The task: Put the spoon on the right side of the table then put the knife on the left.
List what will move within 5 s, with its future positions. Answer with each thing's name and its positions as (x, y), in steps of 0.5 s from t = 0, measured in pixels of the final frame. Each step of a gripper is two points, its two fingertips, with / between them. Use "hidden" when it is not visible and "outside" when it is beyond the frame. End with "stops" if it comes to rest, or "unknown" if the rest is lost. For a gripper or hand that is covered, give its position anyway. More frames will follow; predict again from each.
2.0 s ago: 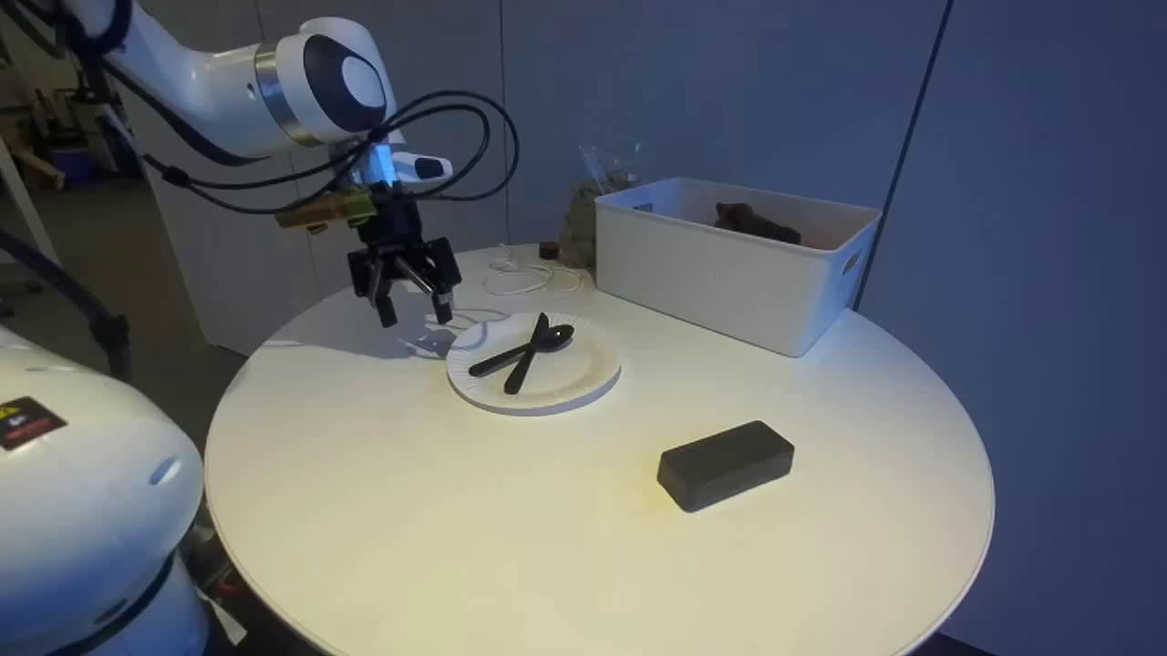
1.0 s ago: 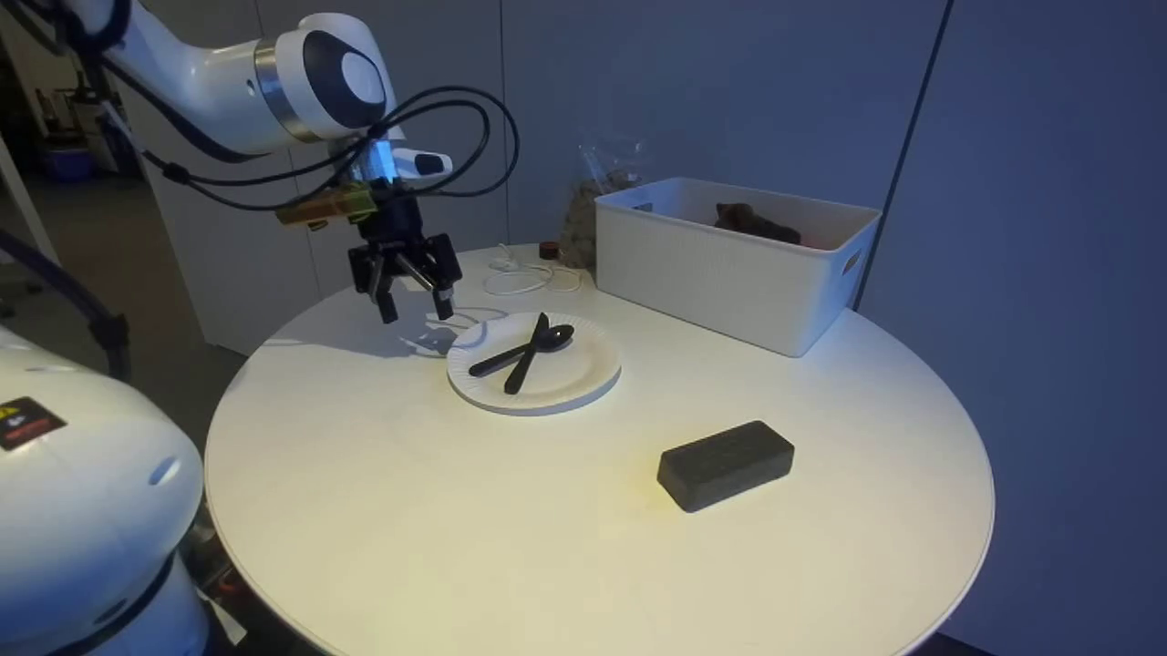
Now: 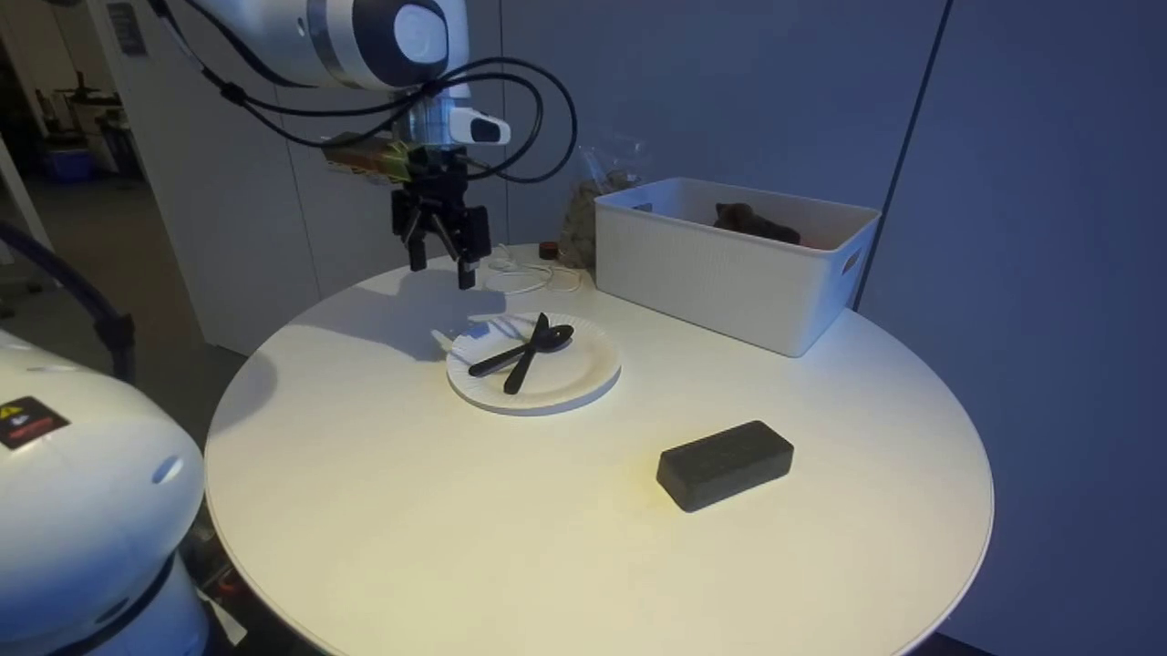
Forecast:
black plastic spoon: (525, 350) (525, 350) (525, 350) (521, 347) (513, 338) (516, 330) (527, 325) (542, 320) (570, 352) stops
black plastic knife: (527, 355) (527, 355) (527, 355) (516, 350) (508, 338) (513, 334) (524, 337) stops
gripper: (467, 287)/(422, 272) (482, 333)/(446, 310) (521, 348)/(494, 320) (503, 374)/(478, 344) (490, 364)/(479, 349) (486, 358)/(484, 356) (502, 344)/(500, 343) (526, 317)/(524, 316) (558, 320)/(553, 318) (571, 328)/(536, 328) (582, 334)/(523, 336)

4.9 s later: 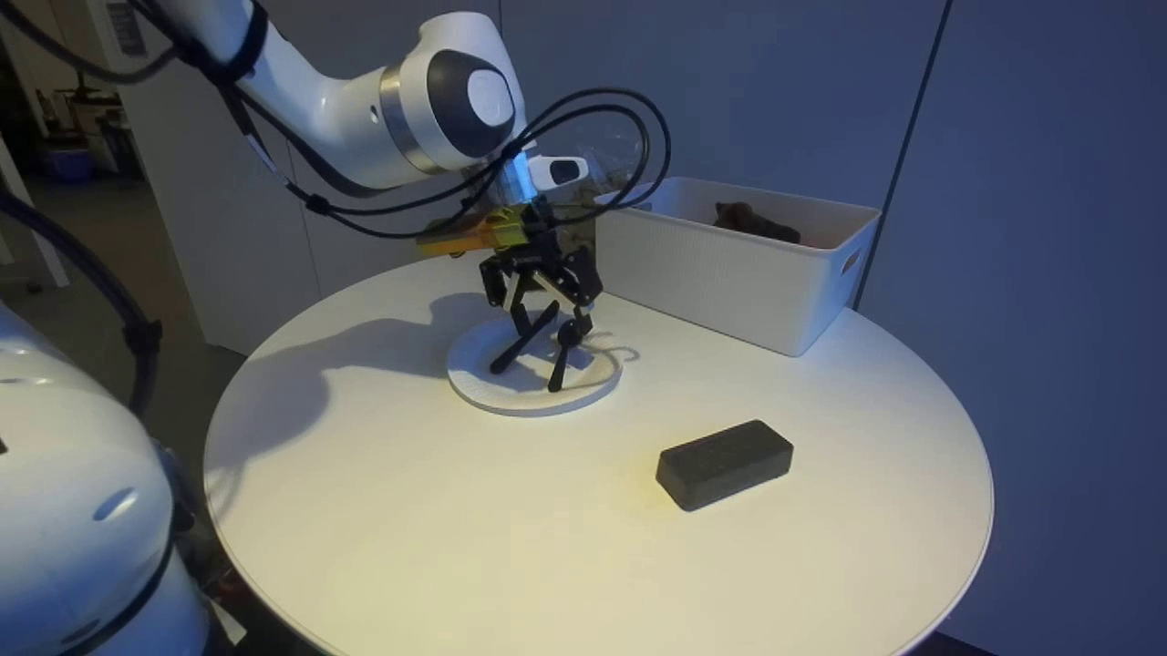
black plastic spoon: (567, 350) (564, 351) (561, 352) (558, 352) (555, 352) (545, 347) (535, 348) (539, 333) (569, 345) (594, 394) (598, 405)
gripper: (585, 331)/(528, 333) (571, 348)/(515, 349) (573, 345)/(510, 344) (568, 345)/(505, 333) (570, 364)/(511, 352) (547, 362)/(524, 357) (539, 359)/(537, 358) (558, 328)/(553, 327) (598, 343)/(593, 342) (623, 392)/(608, 383) (624, 337)/(574, 323)

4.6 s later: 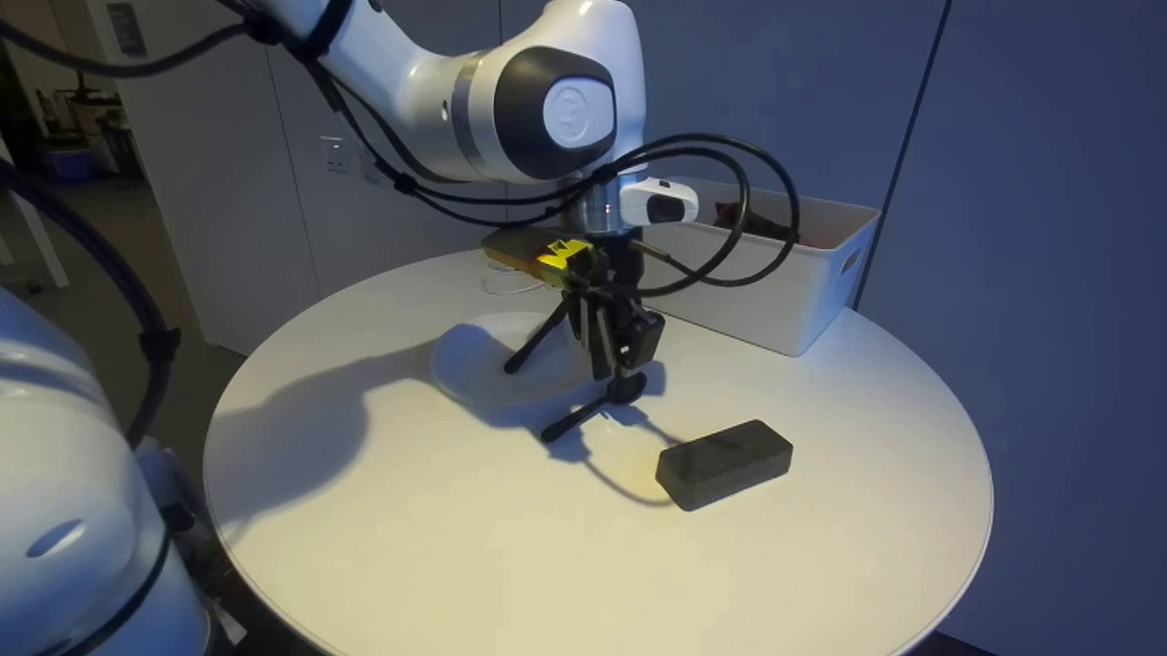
black plastic knife: (534, 339) (534, 339) (534, 339) (534, 339) (534, 339) (523, 338) (512, 337) (462, 310) (399, 292) (396, 311) (399, 317)
gripper: (626, 392)/(605, 380) (613, 321)/(557, 311) (554, 309)/(495, 310) (549, 327)/(491, 330) (552, 334)/(495, 328) (534, 335)/(505, 330) (523, 334)/(513, 332) (484, 308)/(473, 306) (407, 290)/(397, 286) (427, 301)/(409, 292) (469, 265)/(438, 245)

